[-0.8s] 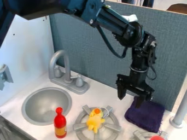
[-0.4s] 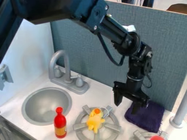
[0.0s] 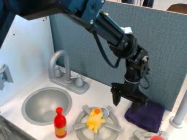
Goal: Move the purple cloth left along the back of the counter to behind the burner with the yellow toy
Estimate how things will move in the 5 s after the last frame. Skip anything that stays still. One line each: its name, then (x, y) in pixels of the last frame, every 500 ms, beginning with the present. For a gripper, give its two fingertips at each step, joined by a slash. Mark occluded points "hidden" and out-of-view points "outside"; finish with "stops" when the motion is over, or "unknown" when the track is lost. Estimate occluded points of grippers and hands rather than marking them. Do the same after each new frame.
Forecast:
purple cloth: (145, 114) (145, 114) (145, 114) (148, 114) (145, 113) (122, 103) (101, 93) stops
black robot gripper: (116, 105)/(133, 113) (125, 107)/(142, 114) (133, 109)/(150, 117) (139, 108)/(156, 116) (137, 107)/(154, 116) (114, 98)/(131, 106) (93, 88)/(108, 96) (85, 87)/(100, 93) (77, 91)/(93, 98) (88, 103)/(104, 113) (90, 105)/(105, 116)

